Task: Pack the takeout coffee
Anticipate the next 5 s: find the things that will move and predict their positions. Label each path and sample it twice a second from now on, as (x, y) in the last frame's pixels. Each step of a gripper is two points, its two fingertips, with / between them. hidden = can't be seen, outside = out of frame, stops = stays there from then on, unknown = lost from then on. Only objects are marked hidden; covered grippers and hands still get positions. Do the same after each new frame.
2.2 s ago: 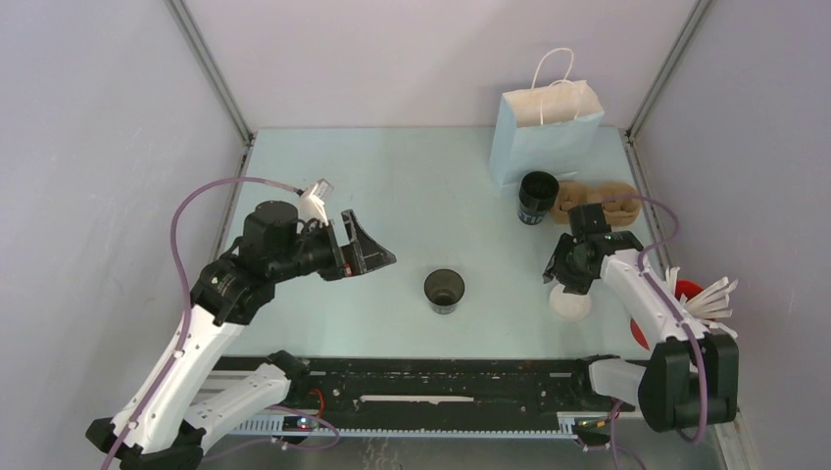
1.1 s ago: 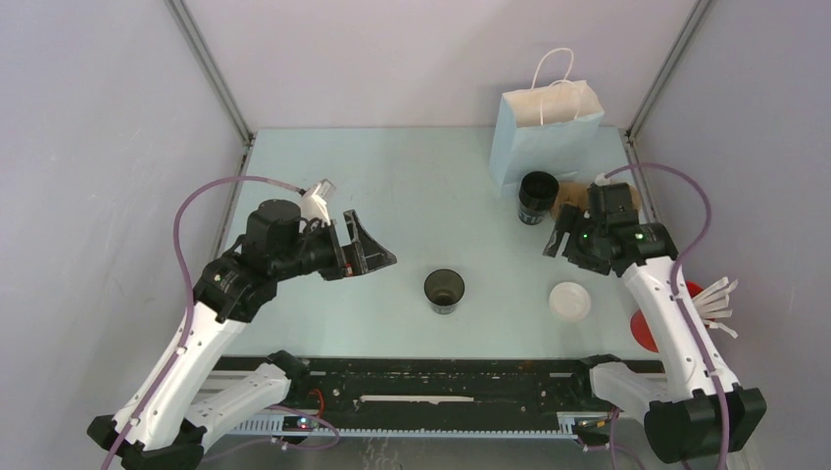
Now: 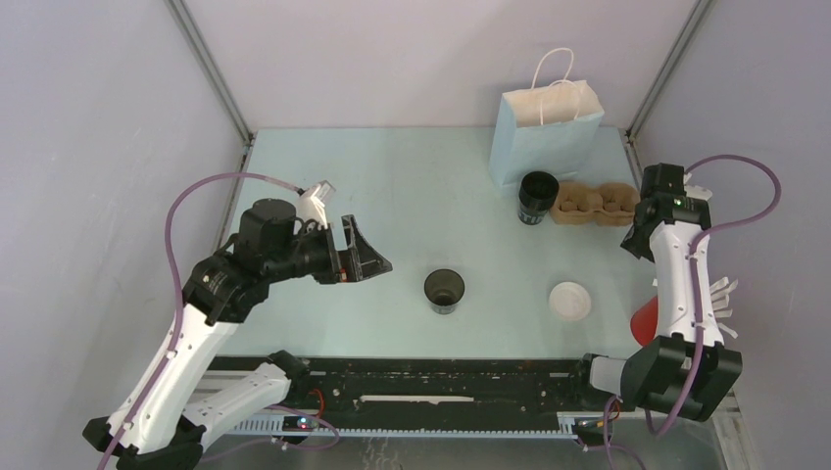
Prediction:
red cup of wrapped straws: (677, 312) (677, 312) (677, 312) (673, 307) (664, 296) (648, 273) (632, 250) (628, 241) stops
robot's left gripper: (361, 268)/(390, 266) (363, 268)/(392, 265) (364, 265)/(393, 261) (365, 263)/(395, 260) (366, 262)/(396, 259) (367, 262)/(397, 258) (368, 262)/(398, 258) (366, 261)/(396, 258) (364, 274)/(392, 280) (356, 277)/(383, 287) (356, 276)/(386, 288)
robot's right gripper: (643, 257)/(674, 272) (652, 225)/(686, 248) (675, 249)/(696, 279) (670, 258)/(685, 287) (665, 265)/(672, 278) (628, 234)/(631, 239) (618, 195)/(629, 210) (660, 189)/(694, 221) (687, 297)/(714, 334) (673, 314)/(693, 348) (682, 326)/(711, 357)

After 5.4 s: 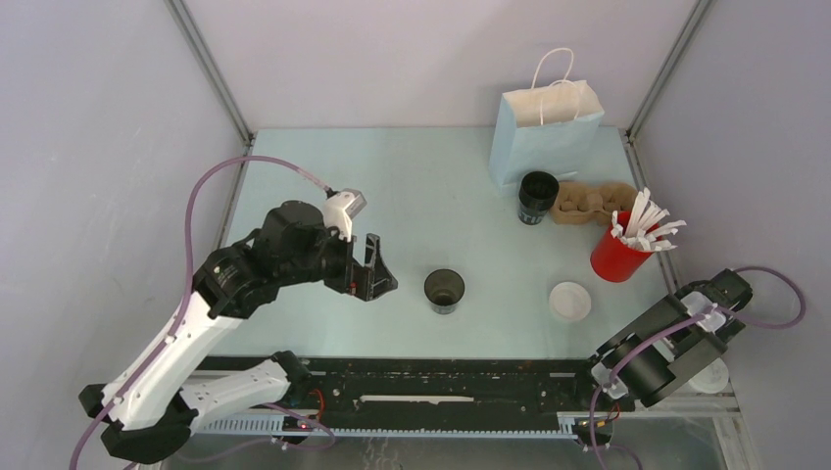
white cup lid: (708, 373) (708, 373) (708, 372) (710, 370) (706, 351) (706, 326) hidden hidden hidden hidden (441, 279)
robot's left gripper: (363, 270)/(396, 283) (368, 262)/(402, 274) (367, 258)/(401, 271) (365, 257)/(399, 271) (358, 257)/(392, 272) (355, 258)/(388, 273) (358, 262)/(390, 277) (335, 260)/(368, 268) (324, 270)/(356, 265) (328, 274)/(359, 270) (329, 277)/(358, 274)
robot's right gripper: (676, 333)/(701, 354) (689, 345)/(710, 361) (696, 354)/(706, 361) (700, 349)/(708, 354) (703, 333)/(710, 339) (693, 298)/(700, 303) (676, 185)/(686, 187) (470, 205)/(476, 198) (442, 291)/(443, 283) (444, 287)/(445, 279) (441, 295)/(442, 286)

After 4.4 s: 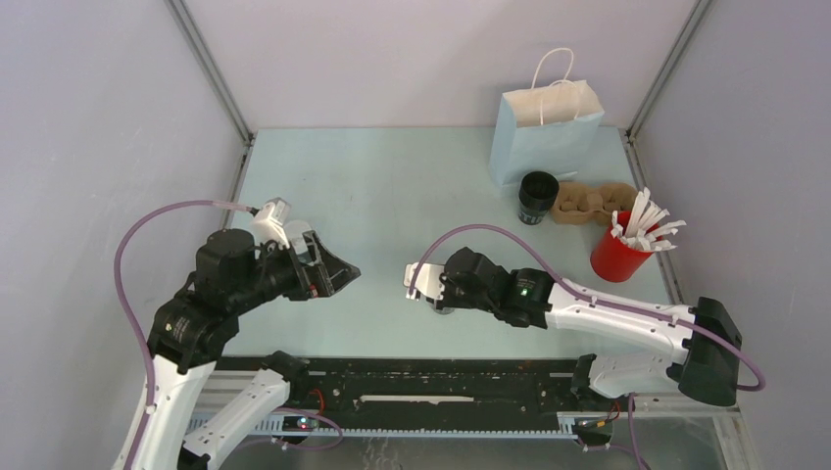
robot's left gripper: (328, 273)/(358, 269) (329, 277)/(359, 274) (328, 278)/(357, 276) (329, 280)/(357, 278) (361, 286)/(386, 274) (403, 307)/(420, 291) (421, 305)/(429, 298) (422, 306)/(431, 299) (419, 304)/(430, 296) (415, 298)/(429, 290) (425, 289)/(440, 280)
robot's right gripper: (445, 287)/(446, 279) (440, 294)/(440, 285) (444, 304)/(445, 292) (442, 311)/(444, 290) (434, 269)/(466, 246) (448, 259)/(468, 259) (444, 262)/(461, 262) (442, 272)/(452, 271) (446, 268)/(456, 265) (450, 269)/(461, 266) (453, 270)/(466, 267)

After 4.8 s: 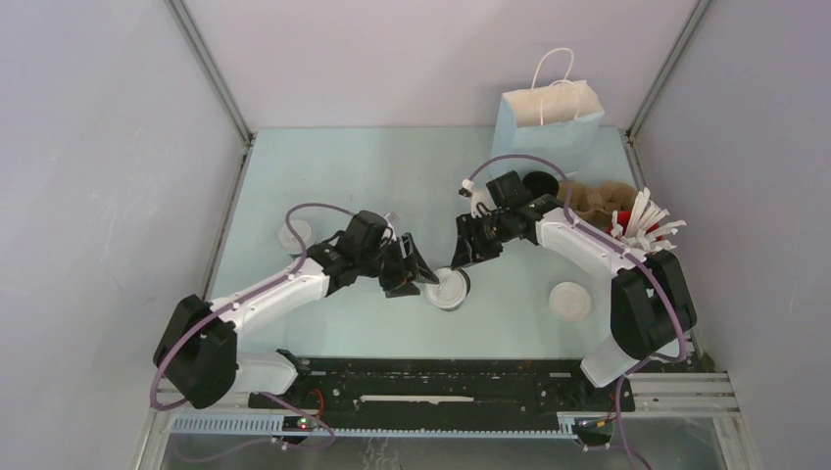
robot's left gripper: (420, 291)/(437, 281) (426, 289)/(440, 281) (430, 282)/(443, 274) (427, 283)/(442, 274) (426, 296)/(443, 286) (433, 294)/(445, 287) (439, 282)/(449, 276) (433, 285)/(446, 278) (426, 279)/(454, 270) (431, 279)/(453, 274) (435, 278)/(449, 275)
robot's right gripper: (452, 267)/(462, 265) (457, 269)/(476, 268) (458, 285)/(476, 287) (460, 282)/(473, 284) (459, 276)/(472, 279) (458, 274)/(472, 278) (457, 274)/(474, 278) (467, 280)/(479, 281) (465, 274)/(475, 275) (463, 270)/(472, 271) (460, 266)/(471, 269)

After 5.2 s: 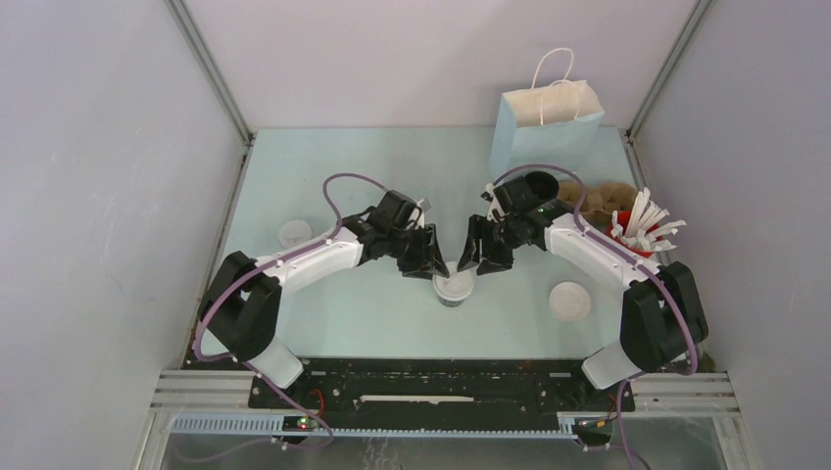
robot's left gripper: (435, 277)/(448, 274) (437, 273)/(449, 270) (437, 274)/(447, 271) (438, 276)/(447, 273) (439, 277)/(448, 273) (439, 278)/(448, 274) (439, 278)/(447, 274) (430, 280)/(445, 275) (422, 285)/(444, 276) stops
robot's right gripper: (459, 269)/(477, 272) (462, 273)/(477, 277) (461, 268)/(477, 272) (459, 277)/(477, 285) (454, 273)/(471, 282) (459, 278)/(472, 291) stops

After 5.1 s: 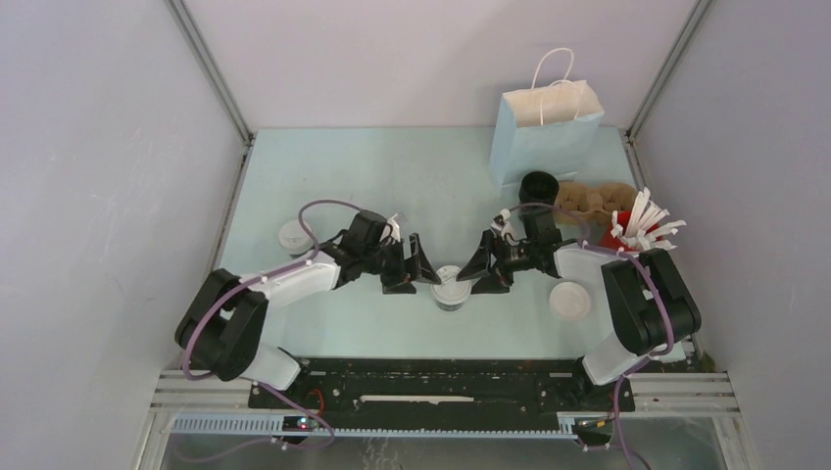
black coffee cup: (449, 290) (449, 290) (449, 290) (449, 290) (434, 281) (408, 266) (383, 252) (365, 242) (347, 233) (339, 229) (339, 229)
white cup lid: (451, 284) (451, 286) (449, 286) (449, 286) (434, 277) (408, 262) (383, 248) (364, 237) (346, 227) (338, 222) (338, 222)
robot's left gripper: (417, 290)/(439, 281) (413, 276)/(439, 266) (416, 274)/(449, 274) (438, 270)/(474, 282) (434, 275)/(468, 289) (432, 273)/(462, 286) (354, 236)/(386, 238) (322, 219)/(355, 216) (321, 214)/(357, 209) (328, 209)/(367, 206) (332, 224)/(370, 225)
robot's right gripper: (458, 277)/(470, 289) (459, 282)/(471, 294) (470, 263)/(489, 274) (503, 273)/(530, 280) (507, 279)/(535, 285) (507, 282)/(535, 289) (507, 284)/(535, 290) (501, 282)/(528, 288) (501, 234)/(531, 240) (577, 171)/(606, 180) (590, 188)/(614, 188)

